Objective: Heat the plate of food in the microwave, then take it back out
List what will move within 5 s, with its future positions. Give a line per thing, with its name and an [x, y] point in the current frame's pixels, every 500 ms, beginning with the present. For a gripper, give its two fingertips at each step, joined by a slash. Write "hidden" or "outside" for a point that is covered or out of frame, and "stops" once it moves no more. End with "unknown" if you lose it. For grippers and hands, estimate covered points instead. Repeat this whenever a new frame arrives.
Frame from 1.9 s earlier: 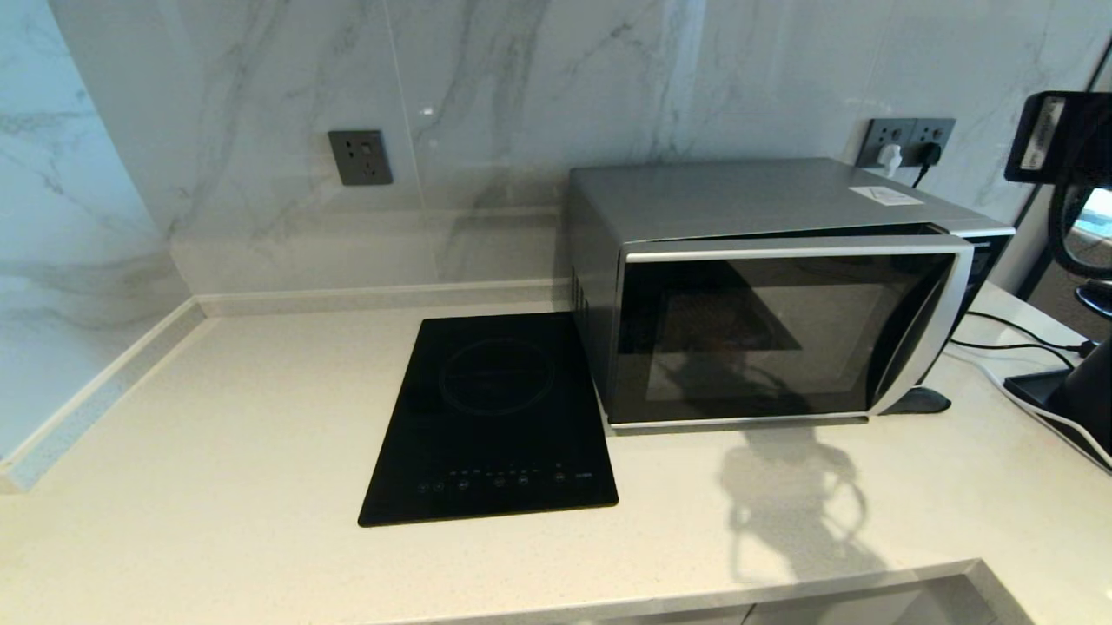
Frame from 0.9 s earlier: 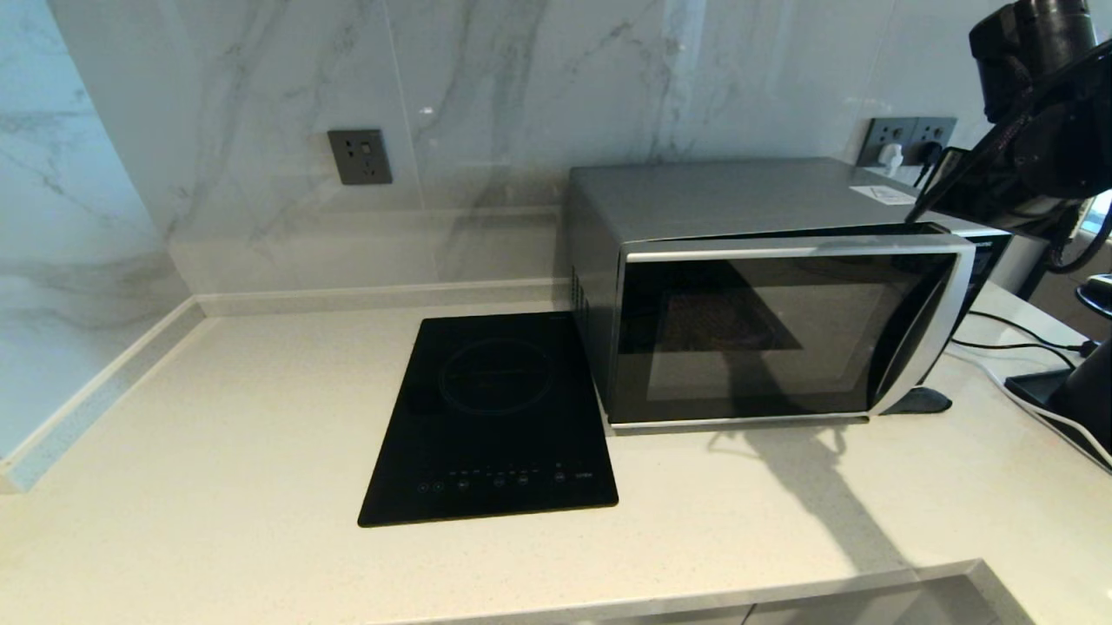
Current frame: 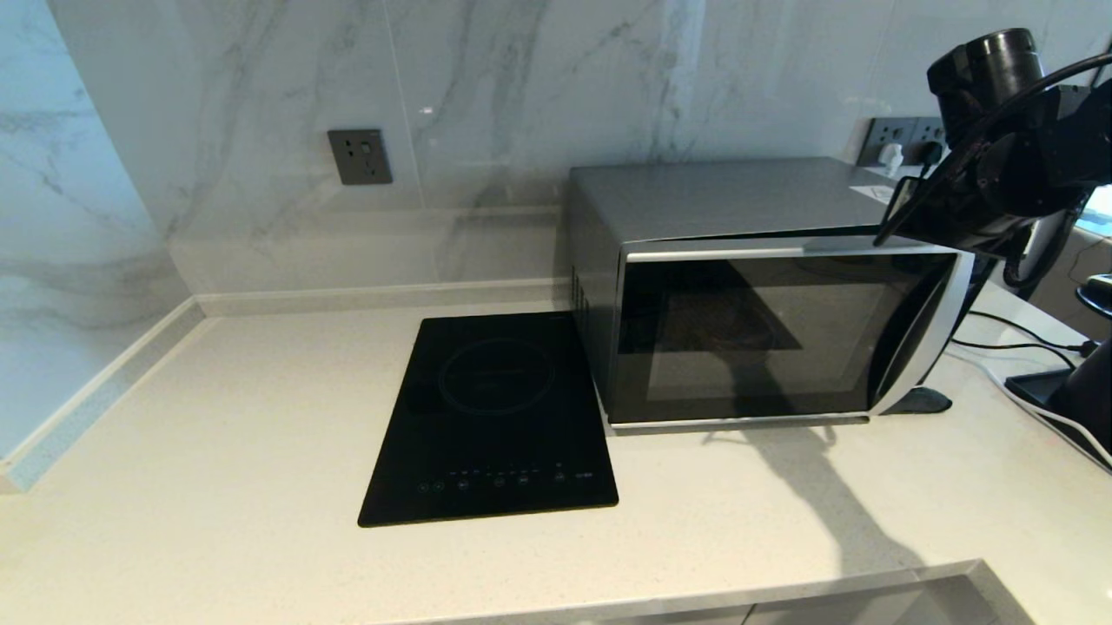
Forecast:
microwave door: [785, 333] [785, 333] [785, 333] [795, 339] [821, 361] [849, 405] [851, 445] [816, 458] [771, 463] [743, 461] [717, 457]
robot's right gripper: [937, 218]/[940, 218] [946, 195]/[949, 195] [937, 207]/[939, 207] [947, 225]/[949, 225] [988, 259]/[991, 259] outside outside outside outside outside [947, 441]/[949, 441]

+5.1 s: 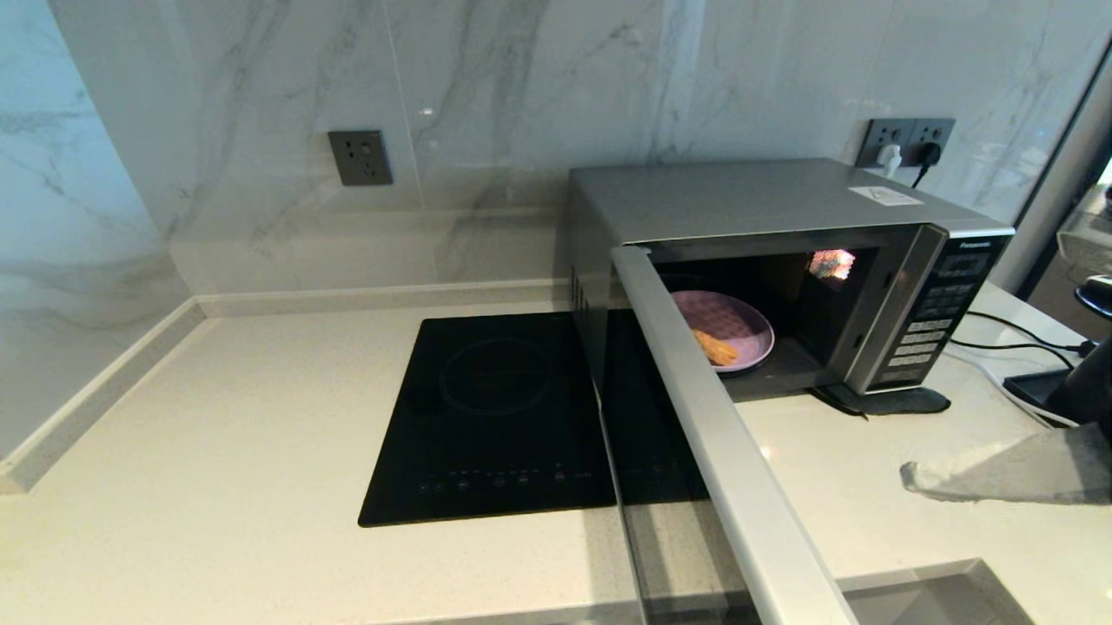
microwave door: [711, 457] [697, 457] [683, 457] [700, 457] stops
robot's right gripper: [907, 440]/[908, 441] [774, 494]/[776, 493] [750, 499]/[753, 498] [778, 463]/[781, 463] [895, 413]/[898, 413] [1108, 422]/[1110, 422] [1046, 399]/[1049, 399] [930, 366]/[934, 368] [832, 331]/[881, 365] [783, 321]/[834, 369] [769, 324]/[821, 370]

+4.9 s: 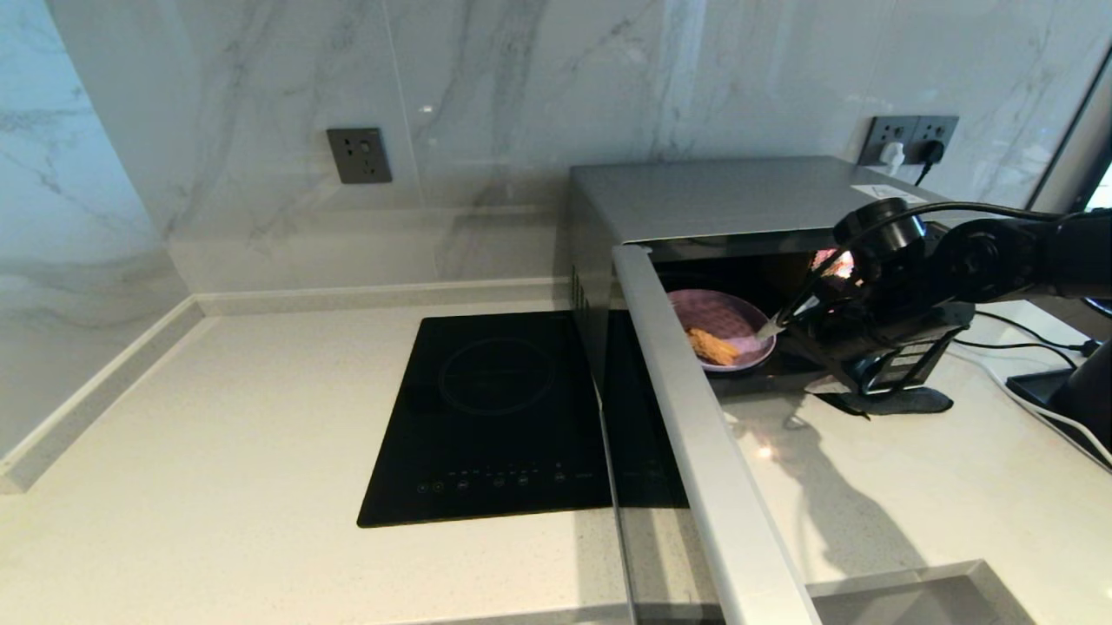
robot's right gripper: [769, 326]/[820, 373] [754, 329]/[807, 374] [747, 341]/[800, 384] [749, 352]/[803, 395] [755, 348]/[810, 393] [755, 344]/[810, 390] [756, 342]/[810, 386] [754, 348]/[808, 392] [753, 350]/[801, 389] [773, 361]/[776, 364] [775, 361]/[777, 362]

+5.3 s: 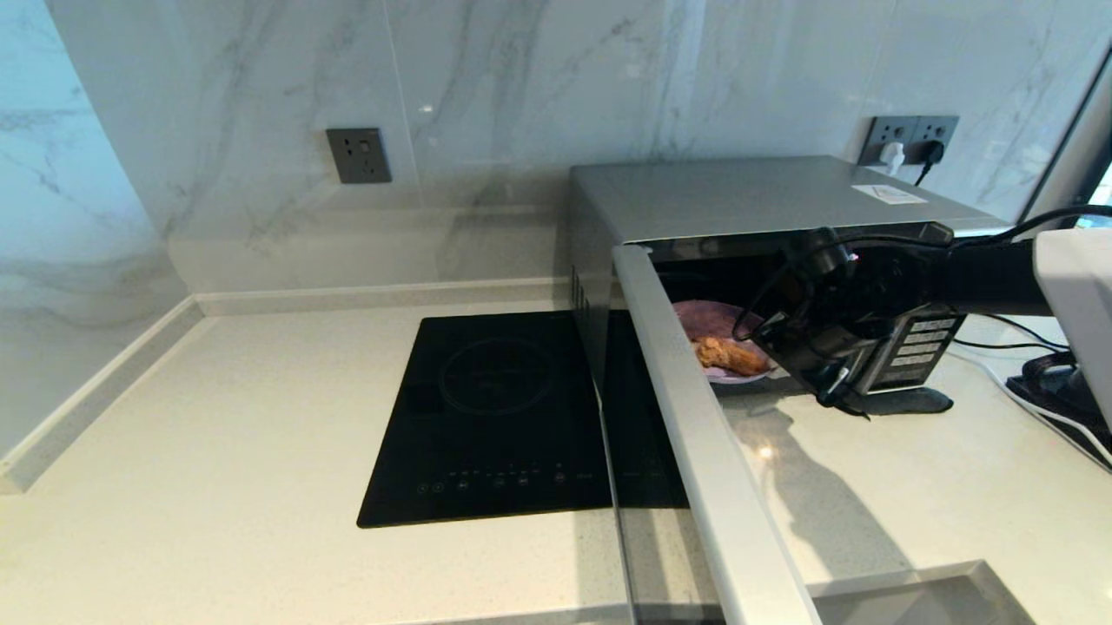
purple plate of food: [718, 342] [728, 340] [750, 340] [821, 360] [959, 396] [1072, 435] [1099, 469] [1101, 490] [1096, 496] [1088, 498] [1086, 498]
robot's right gripper: [778, 358]/[779, 359] [791, 348]/[793, 349] [816, 349]/[818, 350] [899, 369]/[901, 371] [1082, 426]/[1085, 428] outside outside outside outside outside outside

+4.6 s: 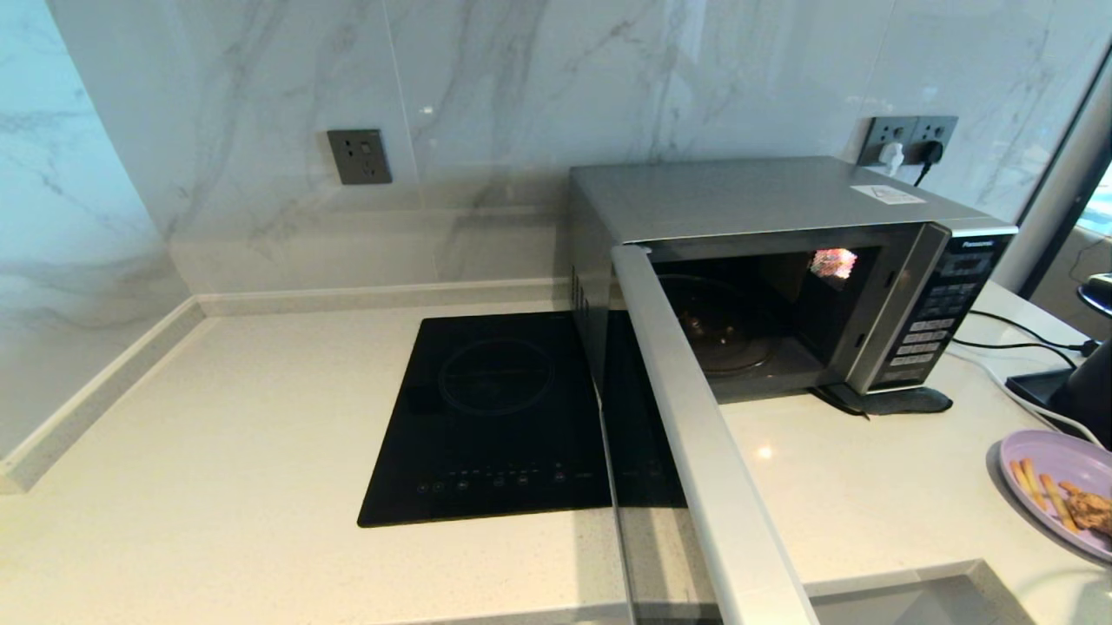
microwave door: [697, 457] [697, 457] [697, 457] [697, 457] [697, 457] [697, 457] [697, 457] [697, 457] [728, 460] [783, 464] [832, 457]
robot's right gripper: outside outside outside outside [1096, 284]/[1093, 288] [829, 367]/[830, 368] [731, 402]/[733, 402] [693, 436]/[696, 436] [698, 426]/[701, 425] [752, 412]/[754, 412] [794, 376]/[797, 376]

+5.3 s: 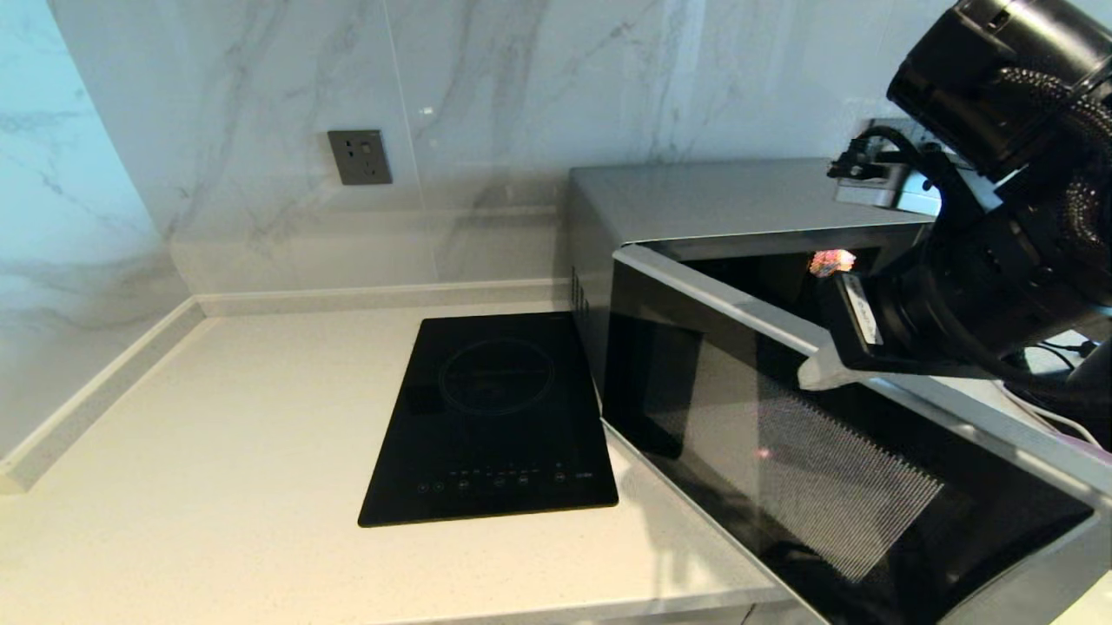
microwave door: [851, 448] [840, 386] [801, 342] [783, 331] [780, 330] stops
robot's right gripper: [821, 356]/[824, 356] [894, 309]/[896, 310] [883, 295]/[885, 295] [883, 273]/[886, 274] [879, 252]/[882, 253] [877, 250]/[880, 251] [870, 242]/[872, 243] [867, 247]/[869, 248] [894, 251]/[897, 252] [992, 311]/[994, 312] outside

